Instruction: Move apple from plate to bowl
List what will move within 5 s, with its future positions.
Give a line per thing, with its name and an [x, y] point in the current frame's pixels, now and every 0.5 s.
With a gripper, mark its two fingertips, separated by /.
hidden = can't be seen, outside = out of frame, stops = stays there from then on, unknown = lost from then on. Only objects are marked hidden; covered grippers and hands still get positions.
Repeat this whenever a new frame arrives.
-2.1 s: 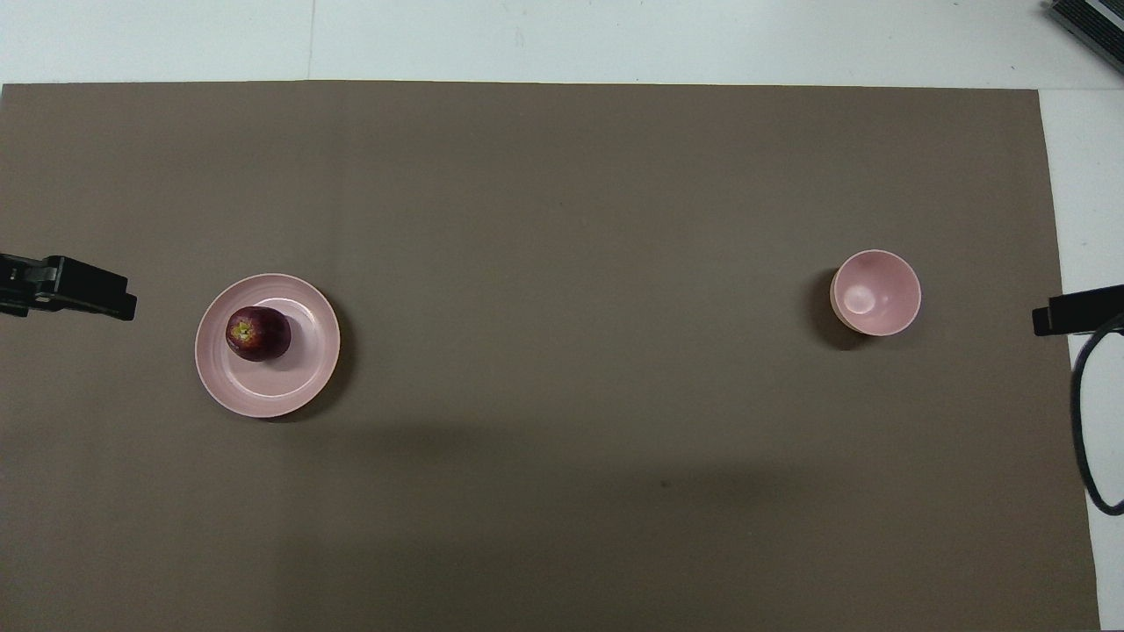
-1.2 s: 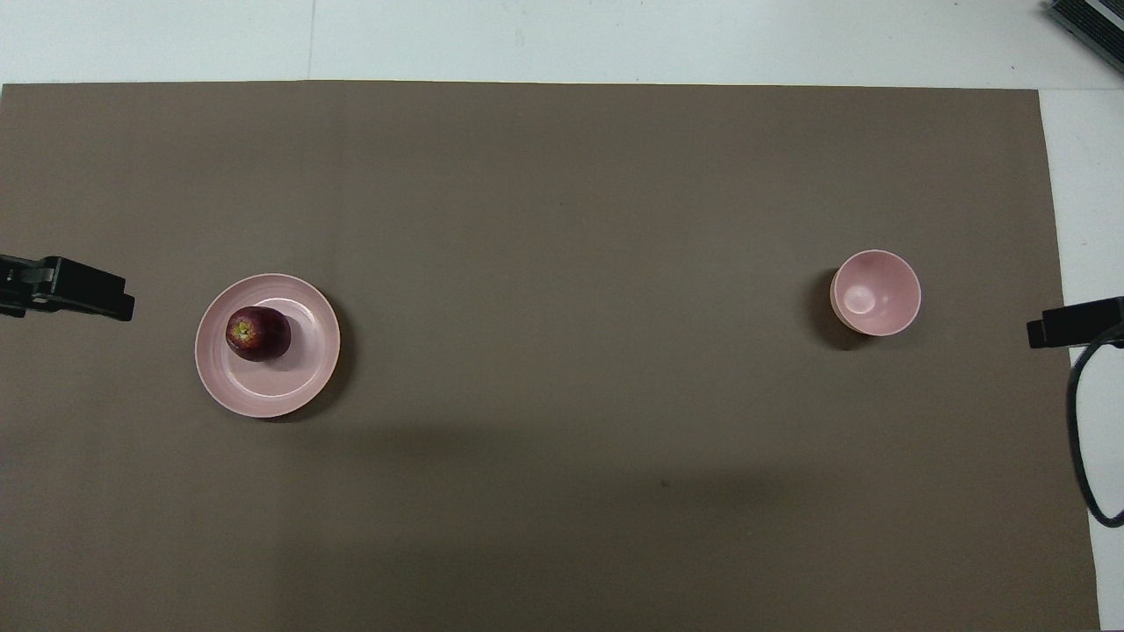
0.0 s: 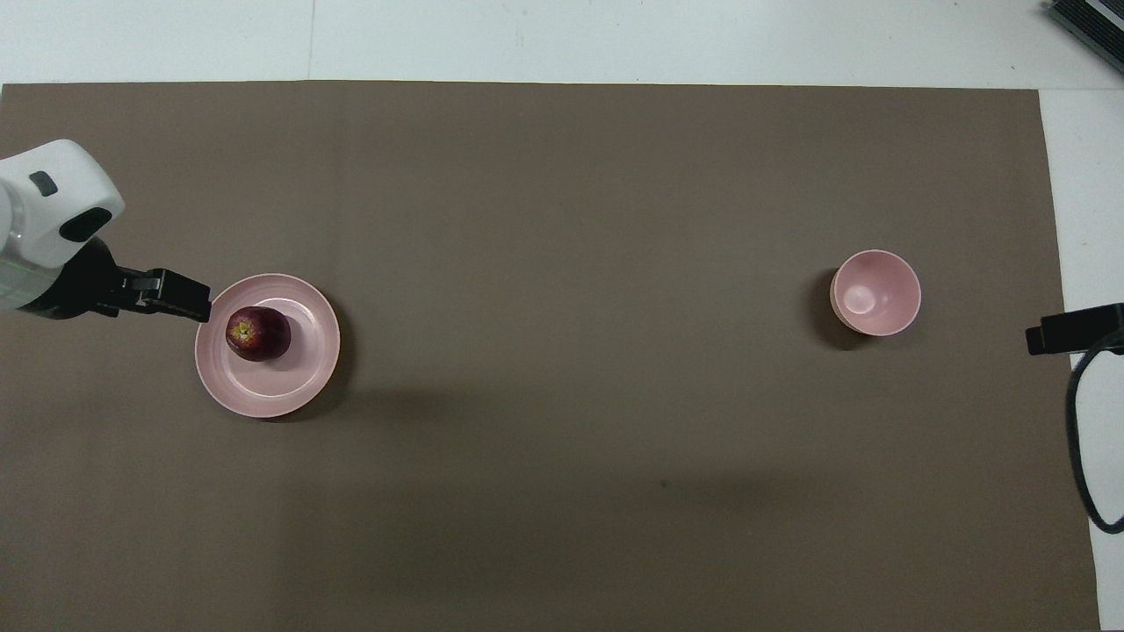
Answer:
dark red apple: [258, 334] [258, 334] [258, 334] [258, 335] [256, 341] [257, 339] [284, 349] [314, 374] [408, 401] [521, 413] [660, 404]
robot's left gripper: [208, 311]/[124, 306] [245, 326]/[171, 323] [290, 332]/[226, 329] [299, 339]/[238, 336] [288, 354]/[239, 351] [282, 348]/[231, 343] [319, 363]/[264, 359] [350, 383]/[295, 389] [448, 401]/[395, 426] [565, 406]/[514, 452] [691, 377]/[652, 443]
robot's right gripper: outside/[1037, 342] outside/[1037, 342] outside/[1036, 342] outside/[1036, 342] outside/[1036, 342] outside/[1037, 342] outside/[1036, 350] outside/[1035, 360] outside/[1040, 366] outside/[1050, 367] [1006, 370]/[929, 373]

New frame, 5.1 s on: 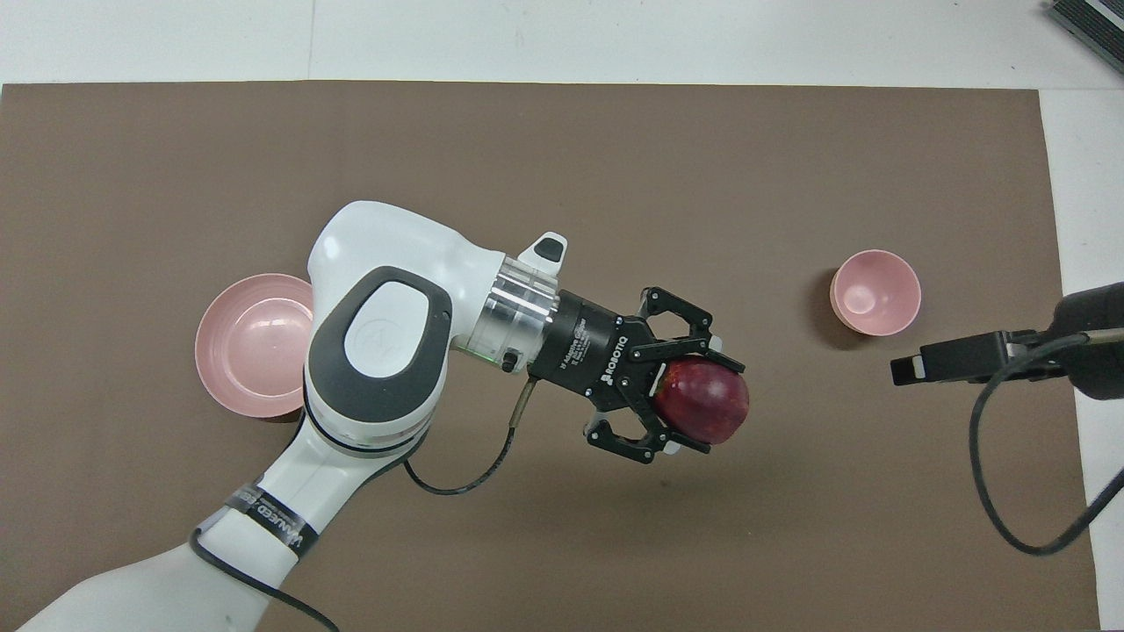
dark red apple: [701, 400] [781, 392] [806, 400] [831, 419] [863, 442] [885, 449] [896, 459] stops
robot's left gripper: [736, 371]/[703, 443] [822, 352]/[816, 435] [832, 356]/[835, 440] [868, 385]/[878, 471] [892, 390]/[906, 479] [911, 397]/[933, 487] [917, 404]/[939, 494] [923, 412]/[944, 503] [924, 416]/[945, 506] [923, 415]/[944, 505] [910, 394]/[937, 504]
robot's right gripper: [969, 371]/[900, 372] [908, 394]/[869, 382] [894, 409]/[872, 392] [875, 405]/[859, 385] [864, 410]/[848, 394] [863, 440]/[847, 427] [867, 449]/[852, 436] [873, 459]/[856, 448] stops

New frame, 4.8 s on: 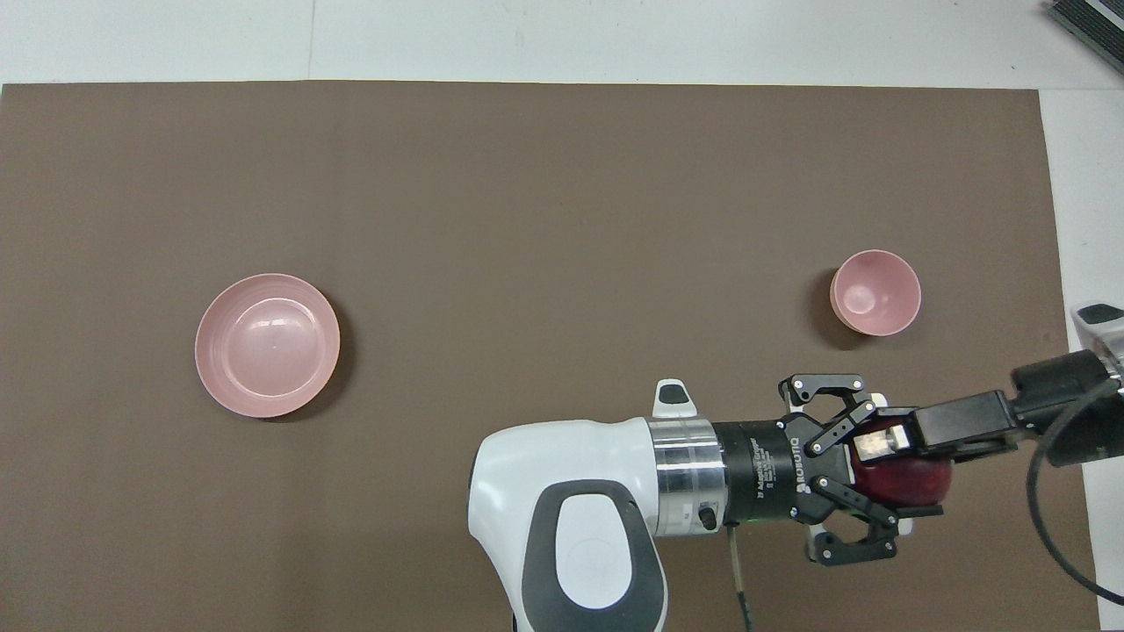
dark red apple: [899, 463] [899, 463] [906, 455] [906, 403] [902, 352] [890, 309] [880, 293] stops
robot's left gripper: [921, 411]/[943, 502] [897, 381]/[926, 492] [809, 308]/[838, 406] [788, 303]/[799, 398] [784, 322]/[761, 404] [757, 330]/[717, 398] [663, 308]/[611, 363] [553, 312]/[492, 343] [436, 307]/[369, 312] [311, 285]/[239, 275] [210, 277]/[127, 264]
robot's right gripper: [874, 459]/[853, 448] [880, 456]/[854, 445] [920, 444]/[879, 438] [918, 386]/[864, 387] [920, 313]/[861, 328] [925, 273]/[866, 294] [921, 274]/[861, 294] [917, 269]/[858, 289] [910, 275]/[852, 292] stops

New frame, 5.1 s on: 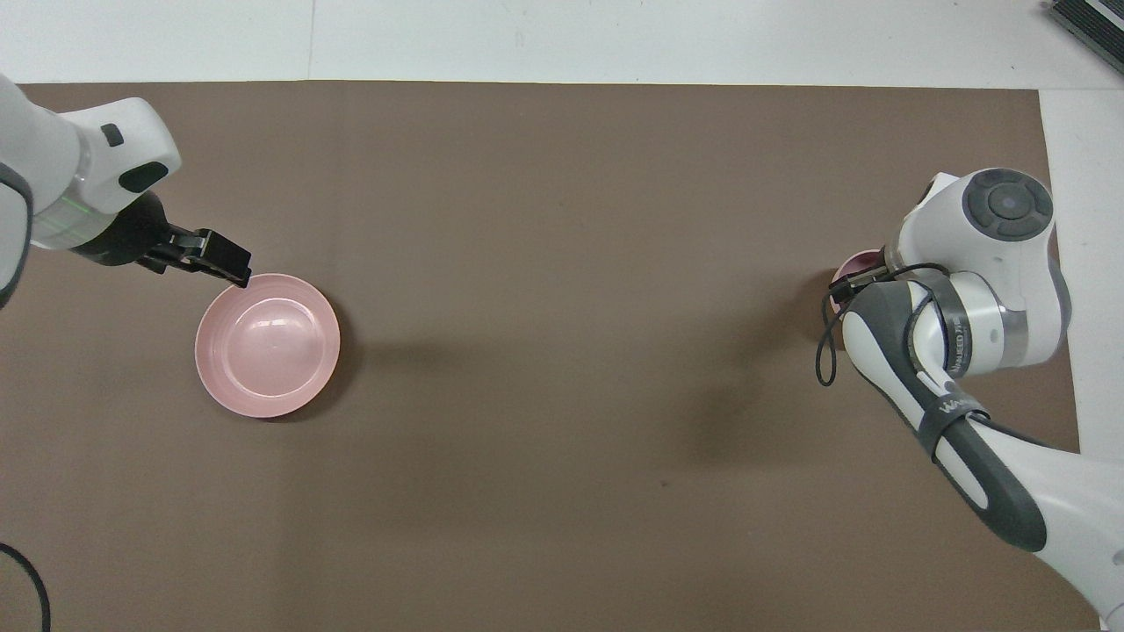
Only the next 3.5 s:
robot's left gripper: [186, 287]/[98, 272] [160, 301]/[66, 285] [163, 321]/[72, 307] [115, 323]/[20, 315] [85, 322]/outside [84, 322]/outside [84, 322]/outside [89, 331]/outside
robot's right gripper: [912, 274]/[849, 293] [914, 269]/[851, 287] [928, 271]/[861, 289] [977, 286]/[899, 299] [1051, 330]/[960, 342] [1115, 359]/[1012, 370] outside/[1025, 361] outside/[1025, 361]

